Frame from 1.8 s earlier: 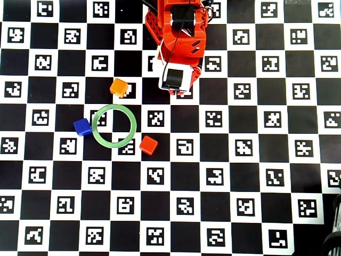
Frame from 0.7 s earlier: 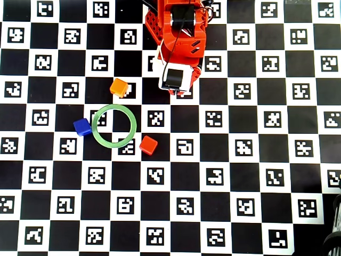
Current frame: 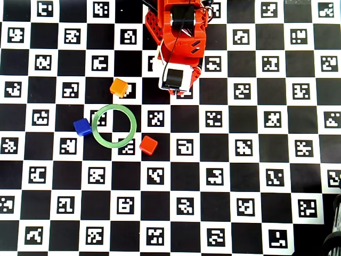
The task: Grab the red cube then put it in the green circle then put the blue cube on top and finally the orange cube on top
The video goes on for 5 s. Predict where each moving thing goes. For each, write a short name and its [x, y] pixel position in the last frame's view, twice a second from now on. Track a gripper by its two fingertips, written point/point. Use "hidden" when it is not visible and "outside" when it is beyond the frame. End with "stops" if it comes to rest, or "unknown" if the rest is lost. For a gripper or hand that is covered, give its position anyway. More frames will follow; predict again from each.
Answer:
red robot gripper: [173, 94]/[177, 94] [173, 94]/[177, 94] [173, 94]/[177, 94] [173, 94]/[177, 94] [173, 94]/[177, 94] [173, 94]/[177, 94] [174, 94]/[178, 95] [177, 94]/[181, 96] [171, 103]/[173, 114] [162, 114]/[163, 136] [154, 125]/[152, 158]

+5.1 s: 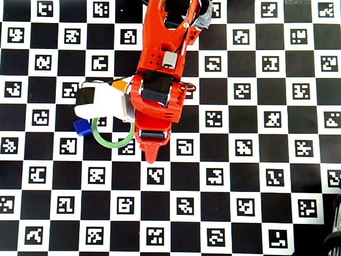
red robot gripper: [152, 127]/[150, 162] [151, 130]/[149, 164] [149, 133]/[146, 165] [149, 136]/[145, 169] [148, 136]/[145, 169] [149, 137]/[143, 169] [150, 137]/[138, 170] [151, 138]/[135, 171] [151, 138]/[135, 169] [151, 139]/[143, 155] [148, 138]/[142, 152]

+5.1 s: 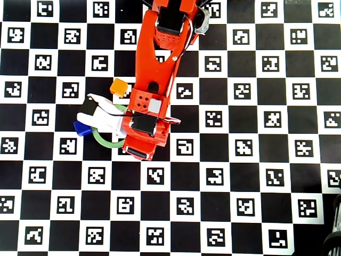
red robot gripper: [148, 138]/[142, 152] [135, 122]/[133, 137] [122, 105]/[124, 121] [119, 108]/[121, 124] [112, 113]/[114, 128] [114, 114]/[116, 129] [115, 115]/[117, 130] [116, 116]/[119, 131] [113, 119]/[115, 134] [112, 120]/[114, 135] [112, 121]/[113, 136]

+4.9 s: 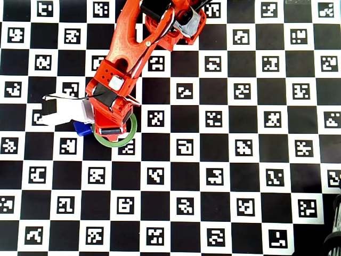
red robot gripper: [112, 121]/[113, 136] [112, 121]/[113, 136] [111, 120]/[111, 143] [110, 117]/[110, 142] [104, 114]/[103, 144] [93, 111]/[92, 145] [83, 110]/[80, 145] [80, 116]/[79, 150] [81, 119]/[80, 151] [81, 119]/[81, 153] [81, 120]/[82, 154]

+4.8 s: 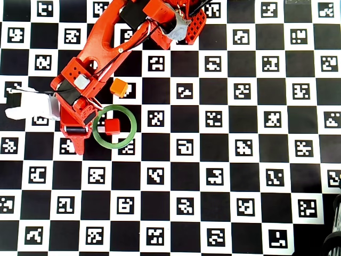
red robot gripper: [80, 119]/[80, 154] [81, 120]/[84, 154] [81, 120]/[89, 155] [81, 120]/[88, 148] [82, 120]/[87, 139] [82, 120]/[87, 135] [85, 113]/[89, 128] [94, 109]/[97, 125] [110, 111]/[111, 127] [116, 115]/[116, 131] [113, 118]/[114, 134]

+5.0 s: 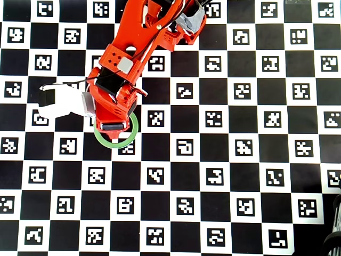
red robot gripper: [113, 118]/[114, 134] [113, 118]/[113, 134] [112, 118]/[113, 134] [112, 118]/[112, 134] [112, 118]/[112, 134] [111, 118]/[111, 141] [113, 114]/[114, 147] [114, 101]/[115, 136] [114, 87]/[115, 121] [115, 72]/[115, 106] [117, 76]/[118, 109]

